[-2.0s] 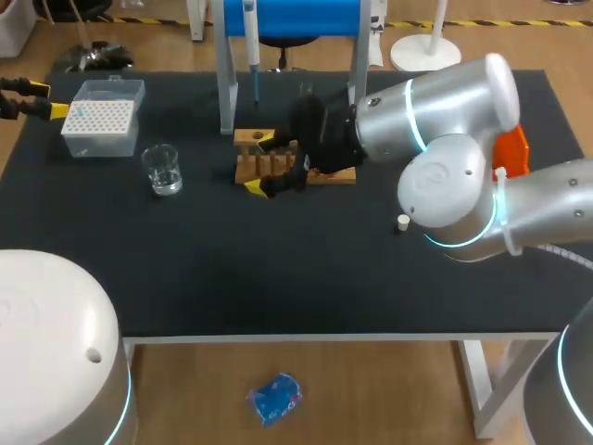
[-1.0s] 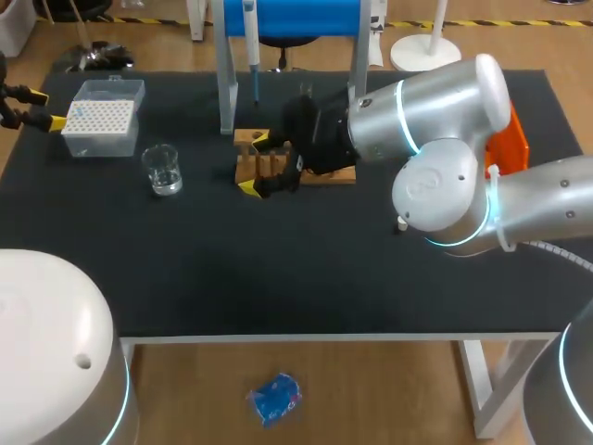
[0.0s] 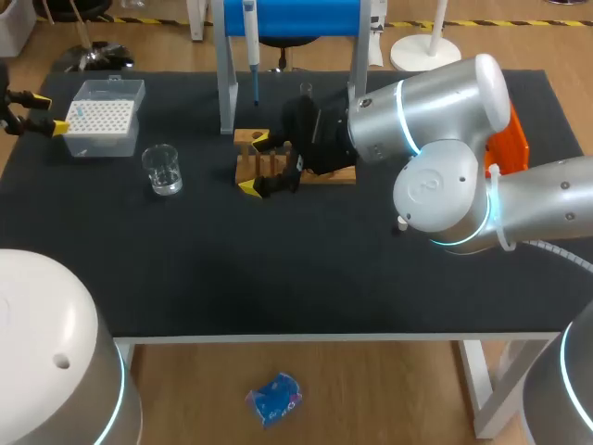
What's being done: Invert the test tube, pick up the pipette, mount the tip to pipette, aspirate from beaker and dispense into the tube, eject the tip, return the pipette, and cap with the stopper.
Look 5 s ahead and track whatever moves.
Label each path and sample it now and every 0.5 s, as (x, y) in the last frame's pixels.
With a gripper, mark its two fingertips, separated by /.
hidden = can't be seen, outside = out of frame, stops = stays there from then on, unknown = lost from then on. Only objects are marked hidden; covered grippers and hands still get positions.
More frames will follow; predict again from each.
robot's left gripper: (51, 104)/(68, 125) (62, 97)/(78, 117) (70, 100)/(81, 113) (75, 101)/(85, 114) (79, 102)/(85, 111) (82, 104)/(87, 112) (82, 107)/(86, 113) (84, 109)/(85, 111) (83, 106)/(84, 108) (81, 104)/(82, 106) (80, 99)/(81, 101)

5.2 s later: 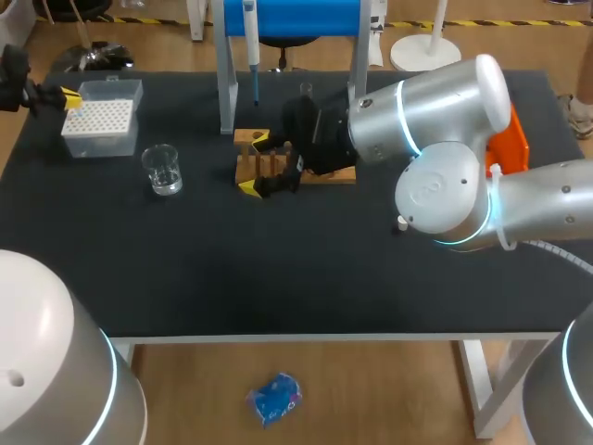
translucent blue pipette tip: (77, 111) (75, 103) (76, 92) (104, 76) (136, 87) (153, 94) (172, 103) (199, 114) (226, 125) (249, 139) (271, 154)
robot's left gripper: (80, 98)/(81, 100) (77, 89)/(78, 91) (78, 76)/(79, 78) (106, 64)/(106, 67) (148, 69)/(148, 72) (155, 79)/(154, 82) (187, 95)/(186, 98) (227, 105)/(226, 107) (230, 106)/(229, 109) (263, 130)/(263, 133) (277, 139)/(277, 142)
robot's right gripper: (239, 187)/(251, 150) (239, 187)/(251, 150) (239, 187)/(251, 150) (250, 192)/(257, 151) (309, 191)/(309, 152) (331, 185)/(329, 146) (339, 203)/(331, 162) (336, 200)/(326, 164) (334, 198)/(323, 162) (329, 198)/(320, 162) (322, 197)/(314, 161)

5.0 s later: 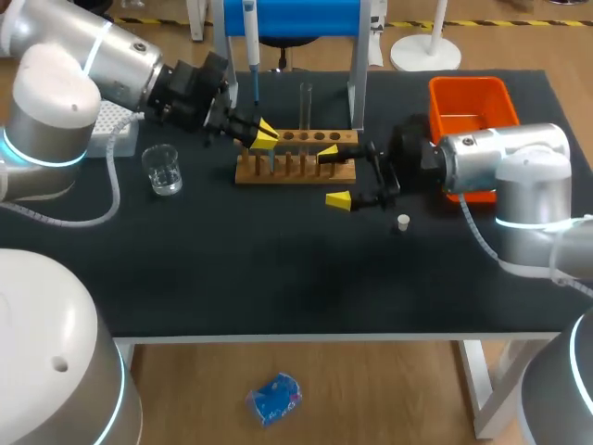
translucent blue pipette tip: (271, 154) (279, 149) (296, 155) (306, 160) (310, 162) (312, 164) (312, 164) (312, 164) (318, 172) (333, 185) (352, 190)
robot's left gripper: (277, 139)/(277, 142) (286, 135)/(286, 138) (304, 141)/(303, 144) (315, 145)/(315, 148) (318, 147)/(318, 150) (319, 149)/(318, 152) (318, 148)/(318, 151) (320, 142)/(319, 148) (302, 115)/(303, 149) stops
robot's right gripper: (322, 197)/(314, 161) (322, 196)/(313, 160) (309, 189)/(302, 153) (301, 187)/(294, 152) (297, 176)/(294, 157) (296, 171)/(294, 157) (294, 166)/(294, 164) (294, 164)/(294, 162) (300, 173)/(300, 171) (316, 188)/(315, 186) (336, 197)/(336, 194)

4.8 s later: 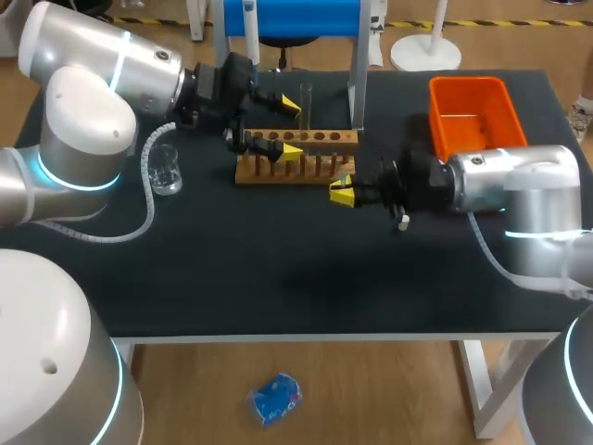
translucent blue pipette tip: (343, 189) (366, 192) (388, 196) stops
robot's left gripper: (300, 114)/(302, 151) (300, 114)/(302, 151) (300, 114)/(302, 151) (275, 98)/(290, 132) (218, 80)/(250, 107) (220, 61)/(257, 81) (224, 60)/(263, 79) (227, 45)/(266, 61) (235, 31)/(275, 43) (236, 22)/(276, 31) (237, 20)/(273, 27)
robot's right gripper: (326, 194)/(326, 191) (359, 200)/(359, 197) (373, 201)/(372, 199) stops

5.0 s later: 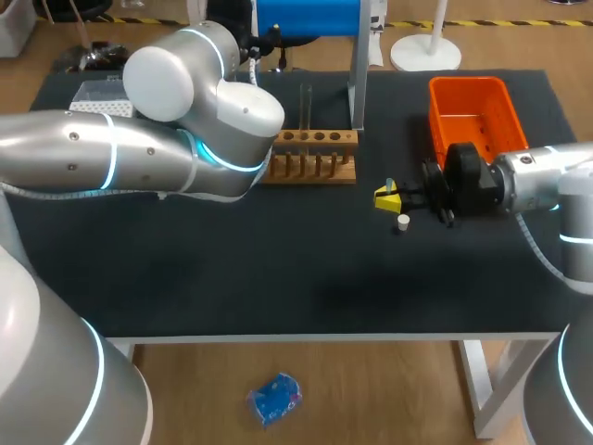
white and blue pipette: (252, 39) (252, 39) hidden hidden hidden hidden hidden hidden hidden hidden (264, 25)
robot's left gripper: (237, 20)/(273, 27) (237, 18)/(271, 23) (240, 19)/(270, 22) (244, 20)/(265, 22) (246, 20)/(260, 21) (246, 20)/(258, 20) (243, 13)/(255, 14) (242, 3)/(254, 3) outside/(255, 0) outside outside/(279, 3)

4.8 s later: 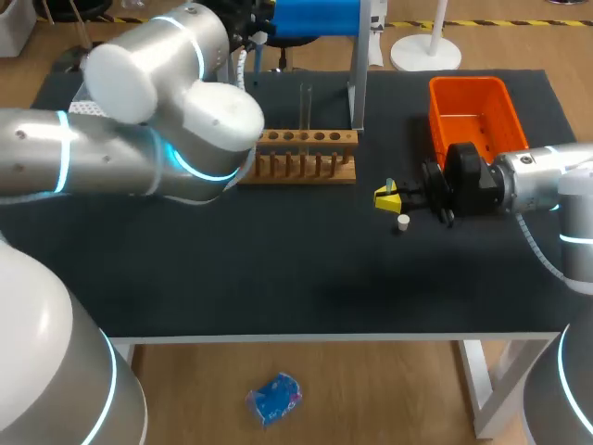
translucent blue pipette tip: (388, 196) (388, 196) (388, 196) (388, 196) (388, 196) (388, 196) (388, 196) (387, 195) (378, 191) (347, 180) (333, 174)
white and blue pipette: (260, 19) (271, 35) (287, 55) (304, 57) (317, 60) (321, 62) (327, 63) (334, 69) stops
robot's left gripper: outside (272, 4)/(283, 10) (292, 29)/(300, 37) (318, 30)/(323, 39) (331, 34)/(334, 44) (330, 33)/(334, 44) (339, 38)/(342, 49) (347, 42)/(349, 53) stops
robot's right gripper: (372, 201)/(372, 199) (372, 201)/(372, 199) (372, 201)/(372, 199) (372, 201)/(372, 199) (372, 201)/(372, 199) (372, 201)/(372, 199) (372, 201)/(372, 199) (372, 201)/(372, 199) (361, 197)/(360, 194) (331, 183)/(330, 181) (315, 178)/(314, 175)

